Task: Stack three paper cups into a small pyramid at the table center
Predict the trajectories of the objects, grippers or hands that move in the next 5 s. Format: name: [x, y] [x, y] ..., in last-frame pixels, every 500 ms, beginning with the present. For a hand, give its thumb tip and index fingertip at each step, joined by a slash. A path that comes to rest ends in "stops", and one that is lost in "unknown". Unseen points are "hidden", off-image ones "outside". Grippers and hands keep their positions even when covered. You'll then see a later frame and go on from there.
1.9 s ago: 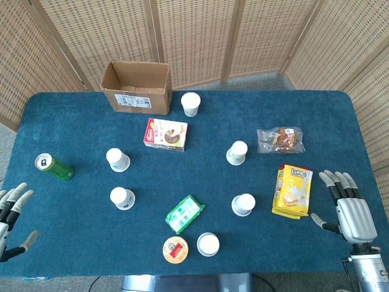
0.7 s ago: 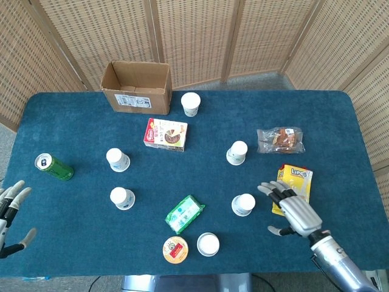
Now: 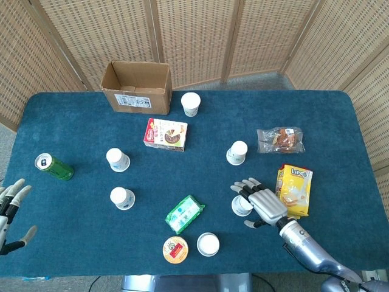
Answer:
white paper cup: [243, 205] [244, 206] [241, 204] [220, 194] [192, 192] [170, 186] [165, 179] stops
left robot hand: [35, 227]/[30, 186] [35, 227]/[30, 186] [37, 227]/[32, 187] [37, 228]/[32, 187] [36, 228]/[31, 187] [34, 227]/[29, 186] [33, 226]/[28, 185] [35, 225]/[29, 185] [37, 227]/[33, 187] [41, 229]/[38, 189] [44, 230]/[43, 190]
right robot hand: [245, 222]/[231, 187] [245, 215]/[235, 194] [242, 212]/[234, 194] [221, 203]/[211, 186] [191, 201]/[180, 186] [167, 196]/[156, 181] [162, 189]/[151, 175] [163, 187]/[145, 161] [192, 176]/[177, 146] [221, 167]/[209, 136] [238, 166]/[229, 135]

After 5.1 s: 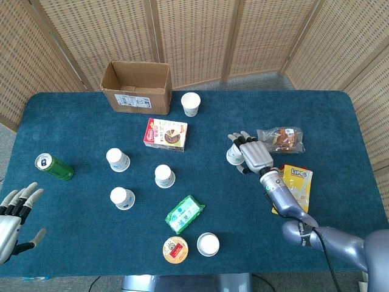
white paper cup: [237, 153] [237, 153] [234, 156] [214, 172] [195, 174] [190, 174] stops
right robot hand: [238, 166]/[229, 136] [239, 161]/[231, 138] [236, 162]/[228, 142] [219, 179]/[207, 160] [201, 181]/[187, 163] [196, 182]/[182, 162] [192, 182]/[178, 162] [194, 183]/[181, 164] [194, 179]/[180, 156] [202, 180]/[190, 154] [250, 176]/[244, 145]

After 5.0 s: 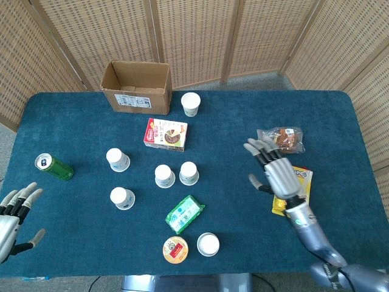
white paper cup: [123, 198] [123, 198] [123, 198] [123, 198] [123, 198] [123, 198] [123, 198] [123, 194] [134, 174] [158, 162] [172, 169]
left robot hand: [44, 230]/[41, 190] [43, 229]/[40, 189] [60, 229]/[62, 189] [85, 223]/[94, 183] [106, 215]/[116, 179] [113, 210]/[122, 176] [116, 206]/[124, 181] [117, 202]/[124, 180] [128, 184]/[132, 161] [152, 172]/[156, 148] [166, 176]/[170, 154]
right robot hand: [250, 176]/[244, 145] [293, 197]/[294, 164] [312, 205]/[316, 171] [320, 204]/[326, 170] [321, 204]/[329, 169] [320, 204]/[327, 169] [319, 204]/[327, 169] [318, 204]/[326, 169] [317, 204]/[325, 169] [324, 200]/[334, 165] [325, 200]/[334, 165]

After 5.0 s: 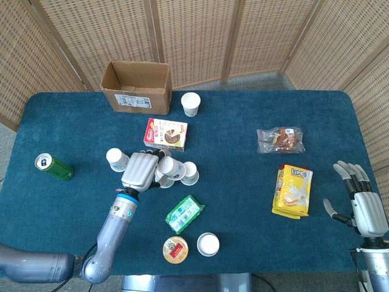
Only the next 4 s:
left robot hand: [166, 176]/[170, 154] [168, 177]/[173, 154] [170, 177]/[175, 153] [170, 178]/[175, 150] [149, 173]/[153, 137] [103, 183]/[107, 145] [63, 207]/[60, 168] [48, 220]/[41, 181] [43, 218]/[34, 178]
right robot hand: [325, 200]/[334, 165] [324, 200]/[333, 165] [325, 199]/[335, 164] [326, 198]/[336, 164] [325, 199]/[335, 165] [323, 200]/[331, 166] [322, 205]/[331, 168] [324, 210]/[336, 170] [322, 209]/[332, 170]

